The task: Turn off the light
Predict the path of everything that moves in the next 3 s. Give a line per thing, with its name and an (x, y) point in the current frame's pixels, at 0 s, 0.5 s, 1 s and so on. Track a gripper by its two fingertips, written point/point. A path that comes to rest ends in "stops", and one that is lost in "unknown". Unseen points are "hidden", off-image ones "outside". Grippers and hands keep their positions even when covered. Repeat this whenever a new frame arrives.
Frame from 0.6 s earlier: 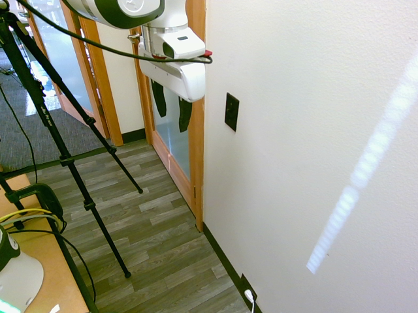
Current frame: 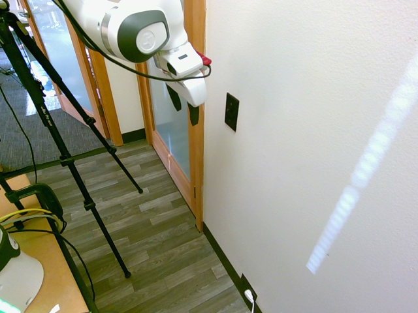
gripper: (192, 124)/(177, 112) (226, 112)/(214, 101) (232, 114)/(220, 103) (235, 113)/(223, 103) (232, 111)/(223, 103) (230, 109)/(227, 106) (228, 110)/(228, 109)

